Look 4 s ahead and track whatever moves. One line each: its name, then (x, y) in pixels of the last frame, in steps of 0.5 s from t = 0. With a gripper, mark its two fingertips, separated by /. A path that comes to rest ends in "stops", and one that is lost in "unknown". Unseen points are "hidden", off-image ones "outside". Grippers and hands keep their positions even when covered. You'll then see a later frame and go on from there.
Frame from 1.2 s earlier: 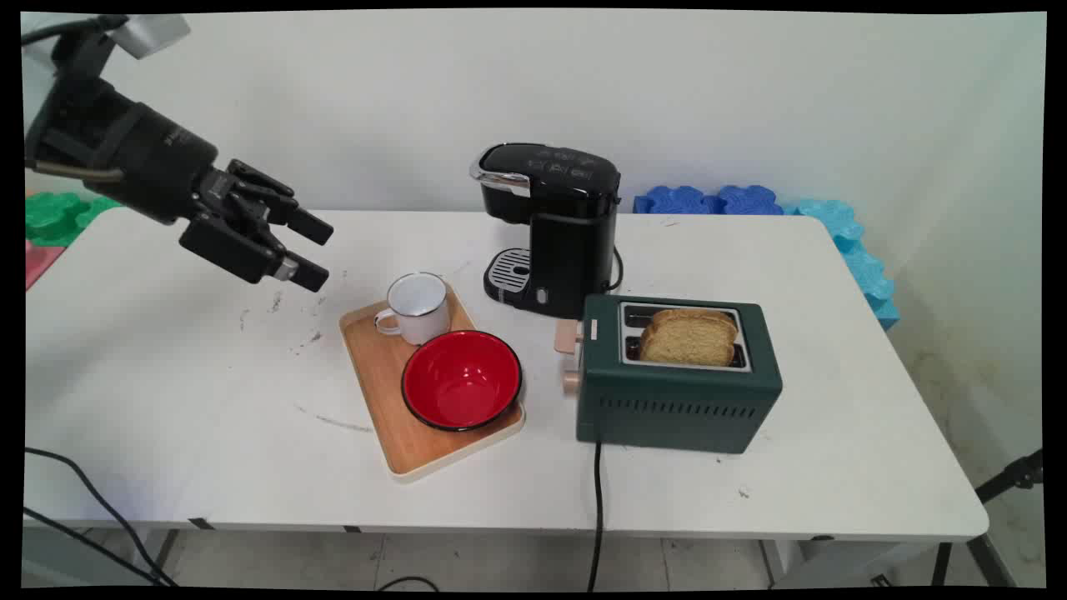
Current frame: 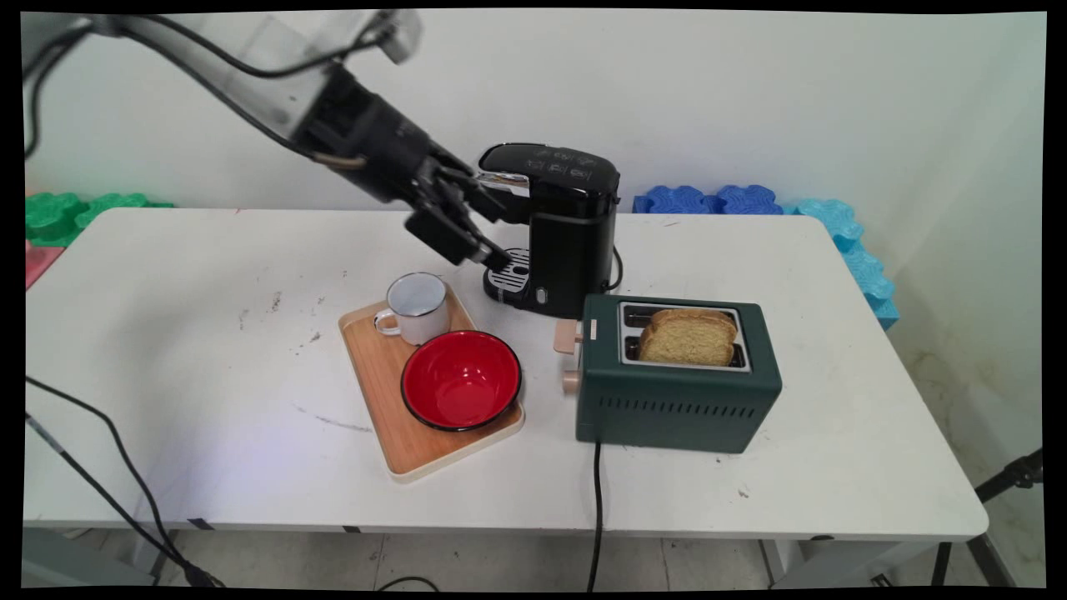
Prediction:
copper toaster lever: (567, 337) (567, 337) (567, 337) (567, 337) (567, 337) (567, 339) (567, 343) (567, 350) (567, 358)
black robot gripper: (505, 265)/(523, 218) (523, 282)/(540, 253) (541, 299)/(556, 287) (549, 314)/(561, 304) (555, 328)/(565, 319) (561, 337)/(569, 328) (565, 340)/(573, 332) (568, 345)/(577, 337) (571, 351)/(579, 344)

